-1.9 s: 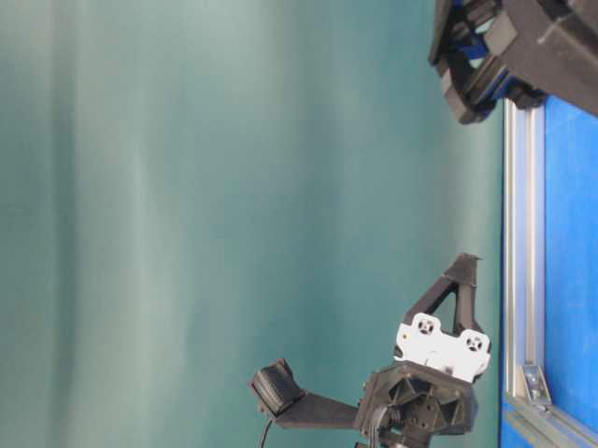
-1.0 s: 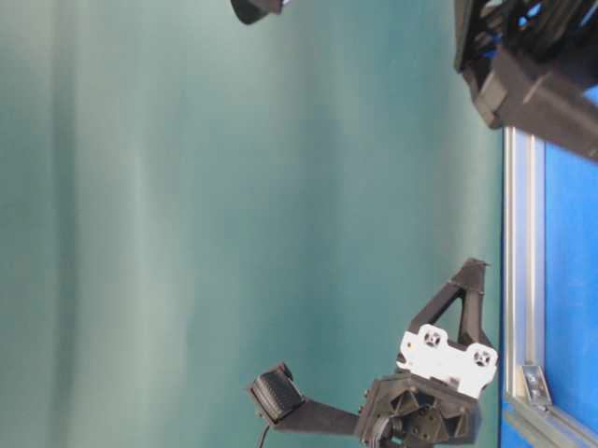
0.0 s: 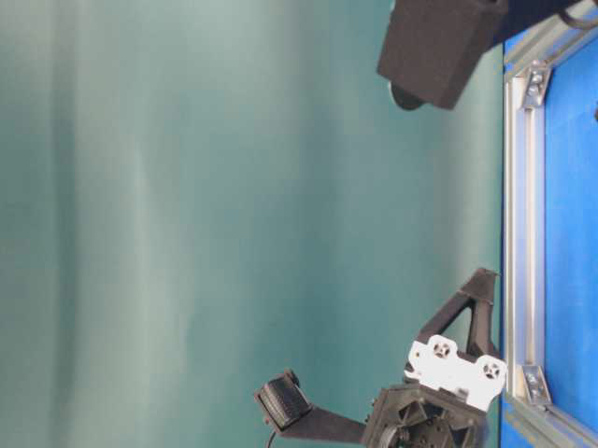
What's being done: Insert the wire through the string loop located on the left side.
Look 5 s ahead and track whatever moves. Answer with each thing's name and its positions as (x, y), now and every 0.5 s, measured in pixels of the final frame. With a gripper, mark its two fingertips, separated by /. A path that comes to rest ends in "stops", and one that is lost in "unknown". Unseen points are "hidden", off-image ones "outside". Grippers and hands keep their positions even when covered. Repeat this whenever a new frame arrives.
black USB wire: hidden hidden hidden hidden hidden hidden hidden hidden (591, 296) (587, 292) (593, 325)
robot's right gripper: outside outside outside outside outside outside outside outside (562, 234)/(561, 234) (545, 229)/(544, 230) (580, 284)/(579, 283)

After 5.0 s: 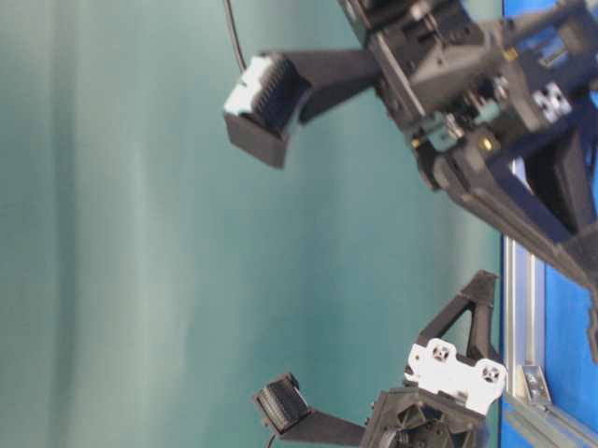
black USB wire: (593, 322) (594, 379) (595, 420) (594, 418) (593, 418) hidden hidden hidden hidden hidden hidden
robot's left gripper: (473, 283)/(474, 282) (472, 283)/(473, 281) (472, 283)/(473, 281) (473, 283)/(474, 282) (472, 283)/(473, 281) (472, 283)/(473, 281) (472, 283)/(473, 281) (473, 284)/(475, 282) (480, 304)/(481, 302) (489, 415)/(491, 415) outside
robot's right gripper: (578, 278)/(576, 278) (586, 362)/(585, 361) (584, 364)/(583, 364) (579, 366)/(577, 366) (580, 366)/(579, 366) (586, 368)/(585, 368) outside outside stops

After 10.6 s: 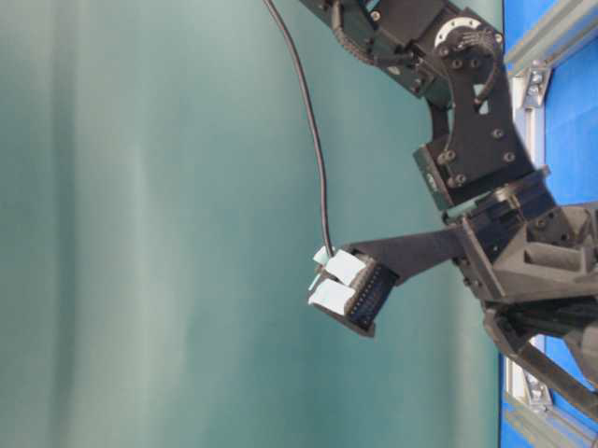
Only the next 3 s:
robot's right gripper: outside outside outside outside outside outside/(499, 423) (416, 445)/(401, 400)

